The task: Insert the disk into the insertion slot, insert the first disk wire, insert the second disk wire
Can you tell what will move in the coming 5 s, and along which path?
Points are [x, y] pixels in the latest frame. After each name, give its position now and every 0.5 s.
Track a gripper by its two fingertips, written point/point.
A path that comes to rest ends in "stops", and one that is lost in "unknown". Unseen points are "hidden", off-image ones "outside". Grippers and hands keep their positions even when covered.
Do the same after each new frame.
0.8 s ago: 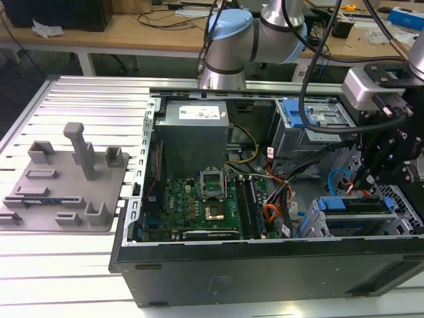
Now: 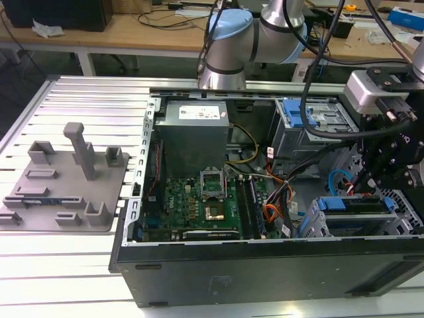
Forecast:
gripper: [359, 184]/[361, 187] [359, 184]/[361, 187] [360, 186]/[361, 189] [360, 187]/[362, 191] [360, 188]/[362, 192] [360, 189]/[362, 193] [360, 190]/[362, 193] [360, 191]/[362, 194] [359, 192]/[361, 195] [358, 194]/[359, 197] [355, 193]/[359, 201]

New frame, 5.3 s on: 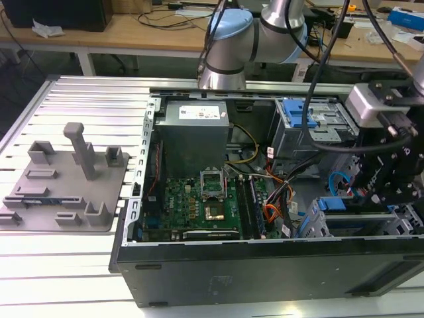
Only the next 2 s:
gripper: [357, 186]/[364, 201] [363, 173]/[374, 191] [370, 172]/[374, 178] [372, 175]/[372, 175] [372, 175]/[372, 175]

